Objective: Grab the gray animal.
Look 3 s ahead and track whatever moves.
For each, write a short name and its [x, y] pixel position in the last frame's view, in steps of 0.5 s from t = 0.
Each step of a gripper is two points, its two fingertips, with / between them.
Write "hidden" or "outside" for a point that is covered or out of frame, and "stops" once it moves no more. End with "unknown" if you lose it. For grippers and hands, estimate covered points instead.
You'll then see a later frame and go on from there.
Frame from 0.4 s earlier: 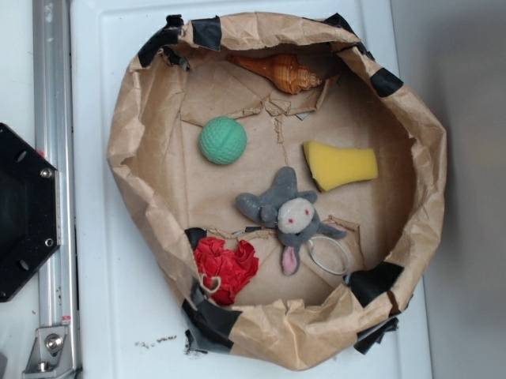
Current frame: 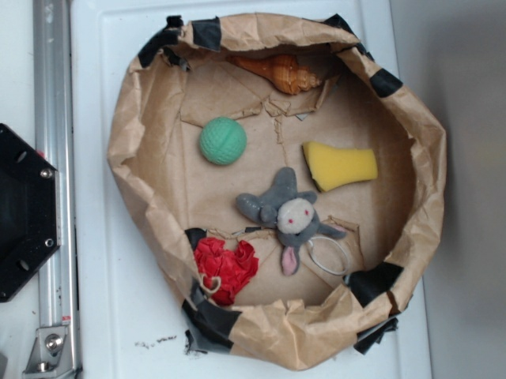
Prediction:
gray plush donkey: [288, 215] [288, 215] [288, 215] [285, 205] [281, 188] [276, 171] [274, 161]
yellow sponge: [338, 166] [338, 166] [338, 166] [340, 167] [343, 169] [345, 170] [347, 171]
robot's right gripper: outside [171, 108]/[182, 215] [260, 139]/[263, 221] [278, 192]/[275, 261] [307, 210]/[304, 259] [293, 206]/[287, 252] [212, 126]/[228, 181]

